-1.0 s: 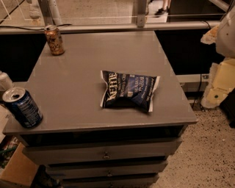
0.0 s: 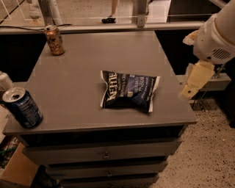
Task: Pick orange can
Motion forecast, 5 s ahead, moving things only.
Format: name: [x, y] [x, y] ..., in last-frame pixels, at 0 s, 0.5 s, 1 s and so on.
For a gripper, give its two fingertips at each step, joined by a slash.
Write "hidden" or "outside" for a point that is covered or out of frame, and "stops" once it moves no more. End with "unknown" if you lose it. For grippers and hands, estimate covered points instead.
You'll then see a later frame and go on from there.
robot gripper: [181, 97]/[184, 41] [160, 84]/[166, 34] [139, 71]/[148, 29] [131, 69]/[143, 28] [123, 67]/[137, 28] [111, 64]/[128, 28] [94, 62]/[111, 30] [82, 61]/[100, 33] [78, 61]/[97, 33] [67, 56]/[88, 32] [57, 50]/[78, 28]

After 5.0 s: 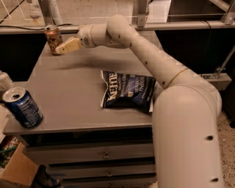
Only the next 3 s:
orange can: [55, 40] [55, 40] [55, 40] [56, 40] [57, 40] [60, 37] [64, 34]
blue chip bag: [129, 91] [127, 90] [120, 87] [118, 88] [116, 88] stops
robot gripper: [57, 50]/[78, 28] [47, 50]/[66, 29] [43, 49]/[60, 30] [44, 45]/[56, 32] [46, 40]/[52, 34] [50, 38]/[55, 31] [53, 36]/[59, 28]

